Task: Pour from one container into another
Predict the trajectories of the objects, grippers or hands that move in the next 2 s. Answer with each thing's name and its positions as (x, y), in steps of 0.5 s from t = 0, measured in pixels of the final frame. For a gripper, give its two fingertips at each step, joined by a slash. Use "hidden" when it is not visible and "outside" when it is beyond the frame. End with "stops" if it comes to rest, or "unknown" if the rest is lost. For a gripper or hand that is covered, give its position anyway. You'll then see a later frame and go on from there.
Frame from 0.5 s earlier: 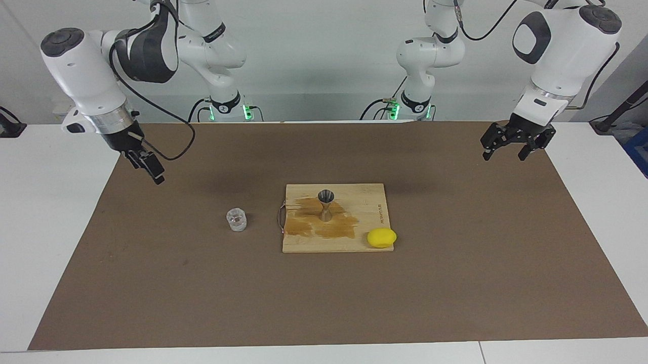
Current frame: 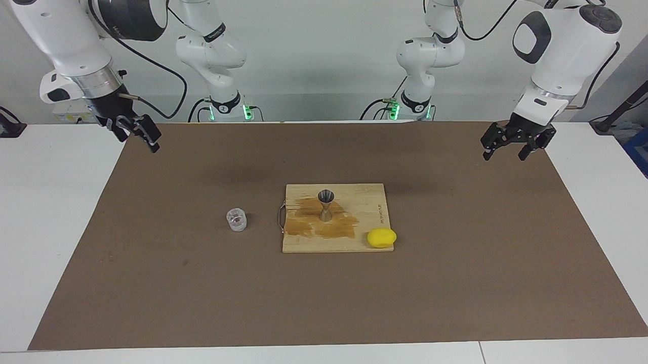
robot's left gripper: (488, 157)/(521, 157) (490, 152)/(523, 152) (495, 138)/(528, 138) stops
robot's right gripper: (125, 139)/(155, 149) (131, 129)/(162, 138) (125, 127)/(158, 136) (127, 127)/(162, 135) (130, 127)/(164, 135)

